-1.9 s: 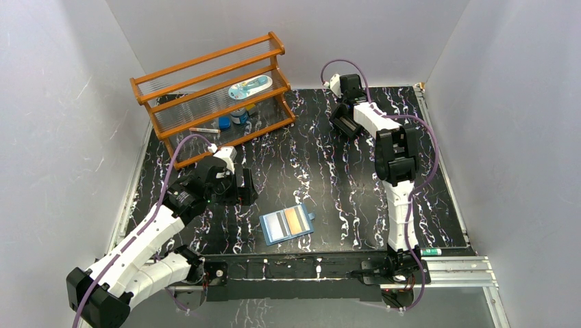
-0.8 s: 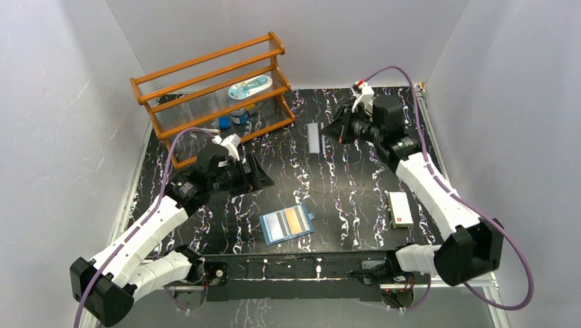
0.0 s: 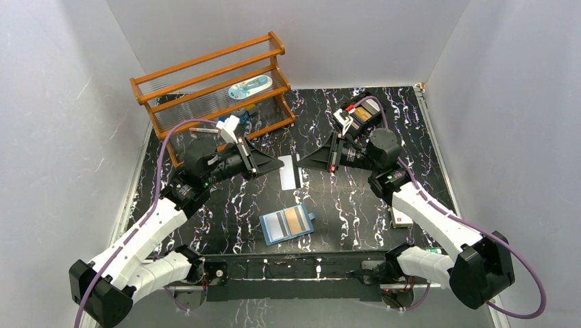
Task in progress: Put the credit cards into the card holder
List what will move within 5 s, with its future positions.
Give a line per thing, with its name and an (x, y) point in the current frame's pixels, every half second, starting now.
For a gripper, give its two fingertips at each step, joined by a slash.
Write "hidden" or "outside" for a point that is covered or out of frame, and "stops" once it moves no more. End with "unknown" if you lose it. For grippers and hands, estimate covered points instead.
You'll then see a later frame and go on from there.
white card with black stripe: (290, 172) (284, 192) (279, 215) (280, 222) (278, 226) (278, 226) (279, 226) (280, 225) (281, 224) stops
robot's left gripper: (282, 162)/(283, 162) (277, 181)/(278, 181) (274, 207)/(274, 206) (274, 213)/(274, 213) (272, 218)/(273, 218) (273, 215)/(274, 215) (274, 218)/(275, 218) (274, 218)/(275, 217) (275, 213)/(276, 213) (276, 213)/(277, 213) (280, 215)/(281, 214)
robot's right gripper: (297, 162)/(297, 162) (304, 165)/(308, 166) (309, 195)/(314, 195) (303, 207)/(311, 206) (302, 218)/(307, 217) stops

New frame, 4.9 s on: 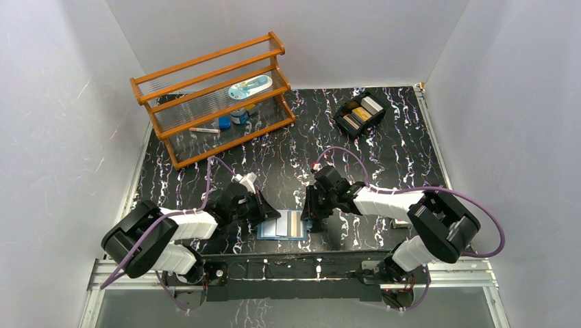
white card with black stripe: (284, 223) (282, 223) (281, 224) (287, 224) (292, 221) (293, 221) (294, 220) (296, 221) (300, 220) stops
robot's left gripper: (279, 214)/(280, 214) (276, 212)/(286, 208) (272, 215)/(285, 210) (283, 215)/(295, 208) (286, 212)/(300, 203) (280, 212)/(297, 205) (285, 214)/(302, 207) (290, 216)/(307, 209) (293, 216)/(310, 207) (282, 204)/(302, 195) (268, 211)/(288, 201)
robot's right gripper: (301, 218)/(306, 218) (303, 217)/(309, 217) (304, 219)/(309, 219) (303, 221)/(307, 222) (310, 218)/(314, 220) (312, 218)/(316, 220) (312, 220)/(316, 221) (312, 220)/(316, 221) (311, 219)/(316, 220) (312, 212)/(317, 213) (312, 203)/(321, 205)

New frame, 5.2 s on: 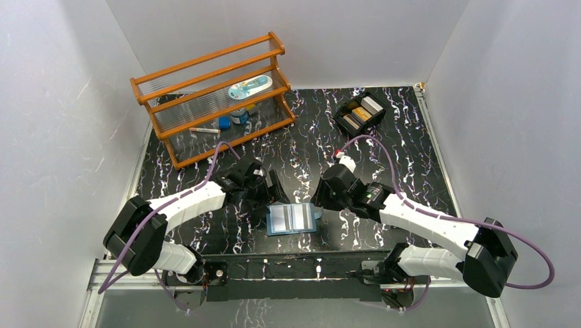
robot's left gripper: (270, 211)/(289, 202) (271, 213)/(289, 204) (273, 214)/(291, 204) (281, 209)/(297, 198) (288, 204)/(297, 198) (292, 205)/(294, 203) (289, 210)/(294, 208) (270, 199)/(285, 195) (253, 196)/(271, 196) (244, 201)/(263, 202) (244, 202)/(263, 203)
robot's right gripper: (312, 200)/(321, 202) (302, 207)/(308, 208) (304, 214)/(309, 214) (303, 213)/(307, 214) (308, 213)/(314, 214) (309, 210)/(314, 211) (310, 208)/(316, 209) (308, 178)/(321, 177) (360, 123)/(375, 123) (369, 109)/(380, 103) (366, 122)/(375, 117)

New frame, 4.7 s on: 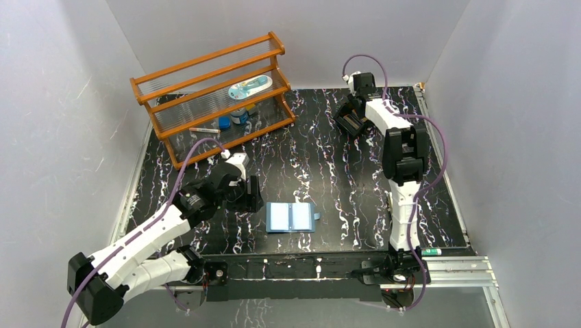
black box of cards: (360, 114) (362, 133) (364, 149) (359, 154) (356, 158) (356, 158) (356, 158) (357, 156) stops
robot's right gripper: (367, 113)/(377, 108) (366, 127)/(375, 121) (367, 147)/(376, 143) (348, 164)/(357, 160) (354, 147)/(363, 142) (358, 150)/(367, 144) (356, 151)/(367, 144) (362, 150)/(371, 143) (367, 146)/(376, 139) stops

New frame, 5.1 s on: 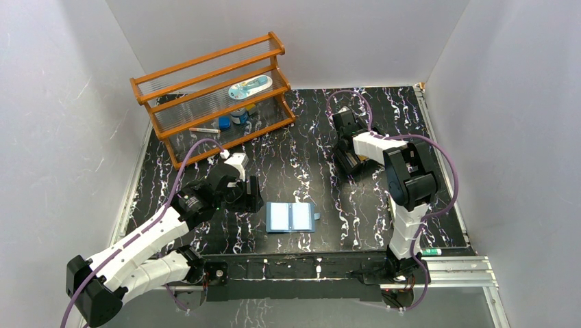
robot's right gripper: (371, 144)/(377, 138) (372, 143)/(376, 139) (373, 142)/(376, 140) (374, 138)/(375, 136) (370, 141)/(374, 138) (365, 144)/(370, 141) (351, 147)/(358, 143) (351, 148)/(355, 145) (351, 149)/(356, 146) (354, 149)/(355, 149) (356, 147)/(356, 147)

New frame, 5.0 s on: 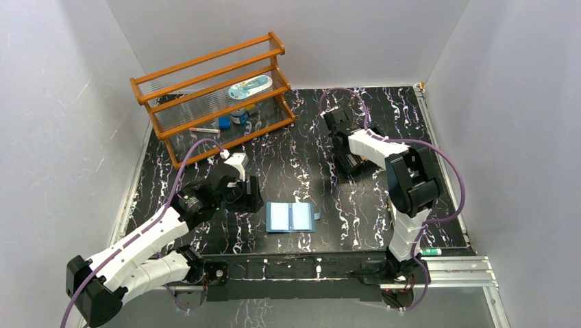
robot's right gripper: (355, 147)/(356, 147) (357, 148)/(357, 148) (361, 139)/(361, 139) (364, 134)/(364, 134) (367, 142)/(369, 141) (362, 143)/(369, 139) (357, 149)/(369, 144) (356, 148)/(362, 146) (360, 148)/(360, 148) (355, 146)/(367, 142) (355, 150)/(366, 146)

